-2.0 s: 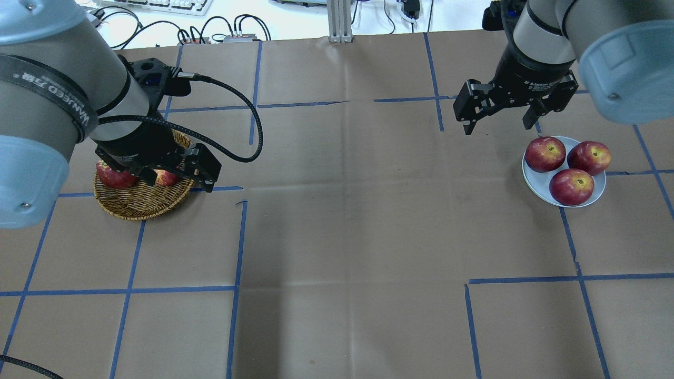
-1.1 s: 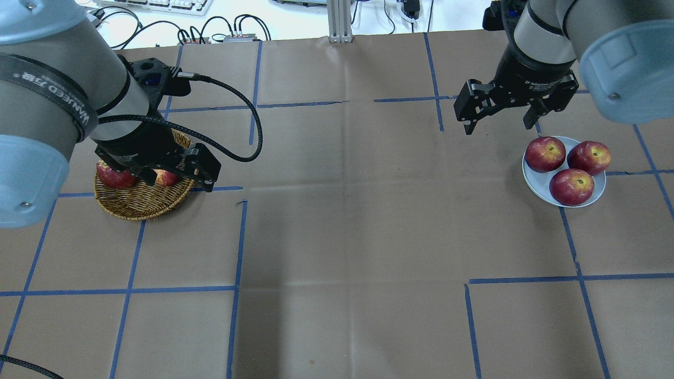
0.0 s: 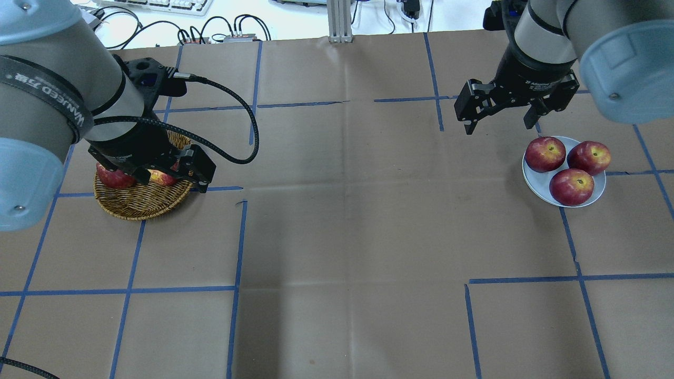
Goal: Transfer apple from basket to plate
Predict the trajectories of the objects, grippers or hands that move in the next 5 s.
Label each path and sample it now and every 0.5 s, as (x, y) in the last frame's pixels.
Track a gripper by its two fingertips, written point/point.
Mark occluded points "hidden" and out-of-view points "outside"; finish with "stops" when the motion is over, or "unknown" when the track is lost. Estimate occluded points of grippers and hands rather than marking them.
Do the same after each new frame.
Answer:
red-yellow apple: (162, 171) (162, 171) (162, 171) (162, 171) (162, 171) (162, 171) (166, 165) (171, 157) (191, 149) (256, 147) (335, 158)
robot's left gripper: (151, 180)/(204, 187) (158, 168)/(209, 174) (166, 150)/(209, 162) (148, 144)/(182, 158) (148, 151)/(179, 164) (152, 160)/(181, 171) (151, 169)/(179, 179) (158, 167)/(177, 174) (199, 148)/(219, 153) (280, 149)/(301, 152) (329, 161)/(349, 164)

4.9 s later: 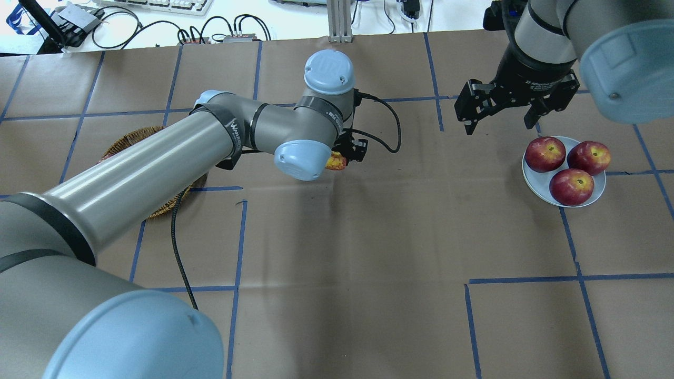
red-yellow apple: (334, 157) (341, 164) (345, 168) stops
robot's left gripper: (324, 158)/(344, 161) (332, 169)/(352, 172) (334, 172)/(354, 175) (332, 170)/(358, 175) (315, 151)/(353, 158) (251, 137)/(295, 149) (191, 148)/(242, 160) (169, 152)/(220, 161) stops
robot's right gripper: (470, 129)/(525, 124) (471, 128)/(525, 123) (471, 128)/(525, 123) (471, 128)/(525, 123) (470, 128)/(525, 123) (467, 127)/(522, 122) (426, 116)/(477, 114) (363, 125)/(410, 124) (336, 138)/(377, 138) (328, 154)/(366, 153) (329, 164)/(365, 163)

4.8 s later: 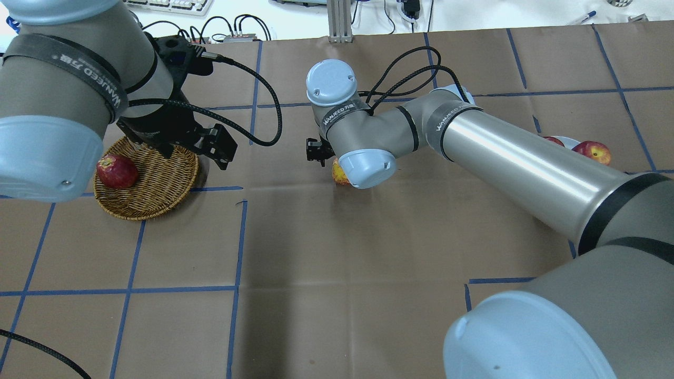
red-yellow apple: (345, 168) (346, 169) (350, 169) (420, 150) (491, 131) (542, 128) (576, 140) (581, 152) stops
robot's right gripper: (328, 160)/(365, 159) (333, 168)/(366, 167) (341, 165)/(363, 164) (374, 133)/(397, 133) (465, 123)/(489, 119) (543, 133)/(566, 126) (565, 147)/(587, 140) (566, 154)/(587, 146) (568, 155)/(589, 147) (568, 156)/(598, 147) (573, 134)/(615, 121)

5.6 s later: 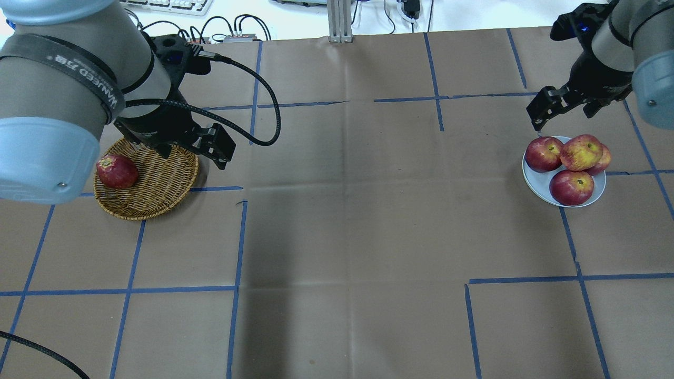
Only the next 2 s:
robot's right gripper: (538, 123)/(587, 112) (483, 132)/(538, 126) (467, 126)/(523, 122) (473, 123)/(528, 120) (475, 123)/(529, 120)

